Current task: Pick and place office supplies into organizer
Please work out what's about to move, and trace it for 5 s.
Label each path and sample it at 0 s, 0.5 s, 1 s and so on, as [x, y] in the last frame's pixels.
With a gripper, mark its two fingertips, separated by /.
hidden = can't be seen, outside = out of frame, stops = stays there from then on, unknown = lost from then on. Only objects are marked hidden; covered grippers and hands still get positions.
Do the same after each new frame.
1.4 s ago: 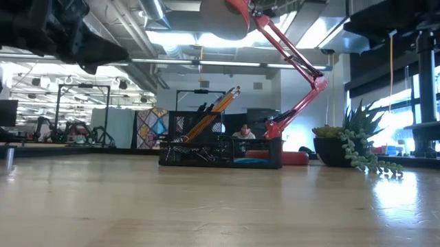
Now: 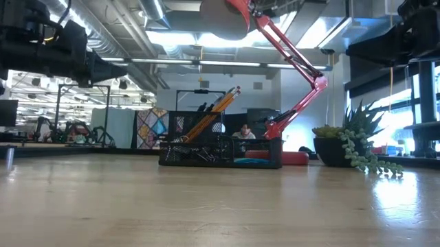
robot's right gripper: [350, 47]/[347, 50] [343, 51]/[343, 53] [341, 51]/[340, 53] [337, 53]/[337, 55] [338, 62]/[338, 63] [338, 59]/[338, 60] [338, 56]/[338, 58] [336, 59]/[336, 62] [336, 62]/[339, 65] stops

